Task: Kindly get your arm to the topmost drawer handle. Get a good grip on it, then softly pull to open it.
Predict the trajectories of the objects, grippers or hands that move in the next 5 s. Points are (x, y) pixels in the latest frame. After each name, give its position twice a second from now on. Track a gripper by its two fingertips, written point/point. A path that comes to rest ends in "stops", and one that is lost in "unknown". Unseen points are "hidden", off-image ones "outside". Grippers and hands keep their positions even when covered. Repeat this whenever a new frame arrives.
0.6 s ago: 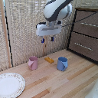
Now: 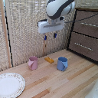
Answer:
gripper: (54, 37)/(46, 39) (59, 31)/(50, 34) (63, 30)/(55, 34) (67, 29)/(59, 34) (70, 27)/(64, 34) (73, 25)/(67, 33) (78, 22)/(72, 31) (85, 20)/(80, 29) (91, 20)/(86, 29) (93, 22)/(89, 31) (89, 24)/(86, 29)

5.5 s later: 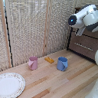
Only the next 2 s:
brown fabric drawer: (88, 23) (85, 26) (83, 28) (81, 29) (81, 29)
gripper: (87, 24)/(87, 26) (83, 26)/(82, 27) (77, 28)/(77, 29) (79, 25)/(77, 30) unknown

